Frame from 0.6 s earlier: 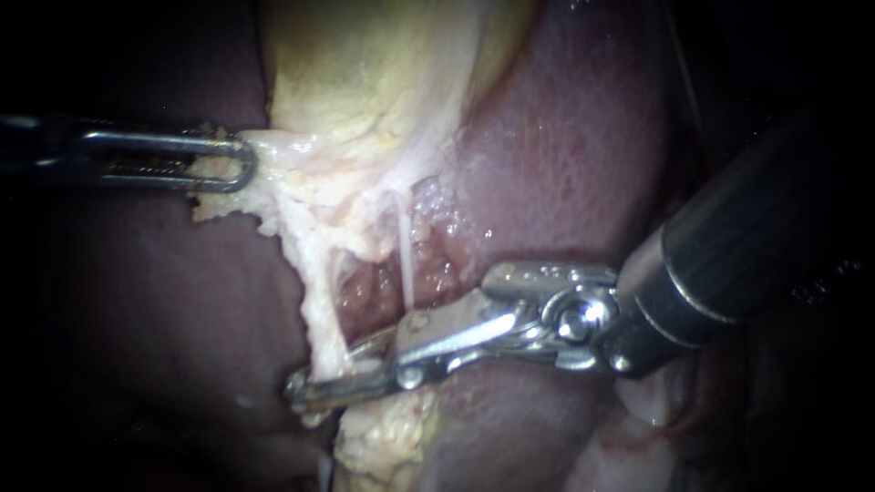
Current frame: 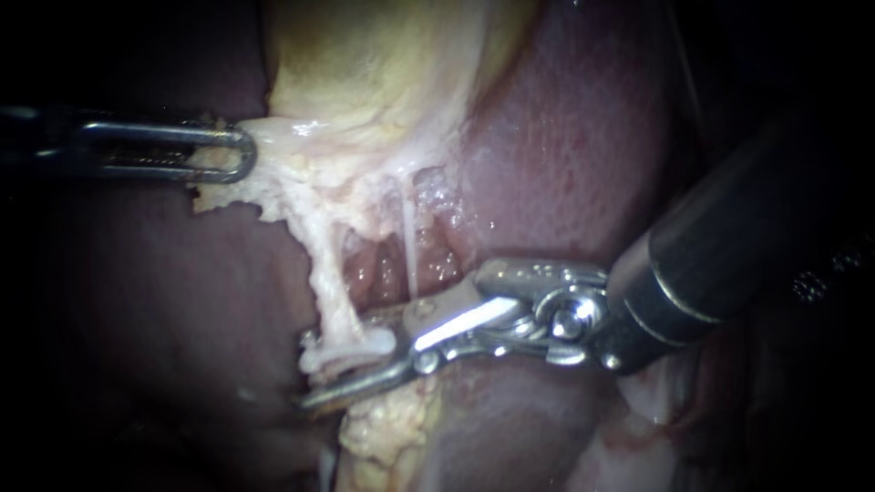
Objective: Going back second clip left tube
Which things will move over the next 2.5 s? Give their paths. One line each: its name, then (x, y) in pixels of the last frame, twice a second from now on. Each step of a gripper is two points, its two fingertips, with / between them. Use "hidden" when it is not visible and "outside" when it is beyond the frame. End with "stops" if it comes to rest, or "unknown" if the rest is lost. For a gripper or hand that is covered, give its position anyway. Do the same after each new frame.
white plastic surgical clip: (349, 351) (348, 325) (348, 318) (357, 319) (368, 321) (375, 323)
yellowish gallbladder with tubes: (383, 98) (383, 96) (383, 96) (390, 98) (398, 102) (403, 104)
left gripper: (254, 156)/(249, 149) (255, 156)/(249, 149) (255, 157)/(249, 150) (274, 163)/(268, 155) (298, 169)/(292, 162) (313, 174)/(306, 165)
right gripper: (302, 339)/(304, 405) (309, 275)/(300, 348) (391, 274)/(387, 360) (448, 261)/(446, 351) (494, 241)/(492, 332) (521, 228)/(520, 321)

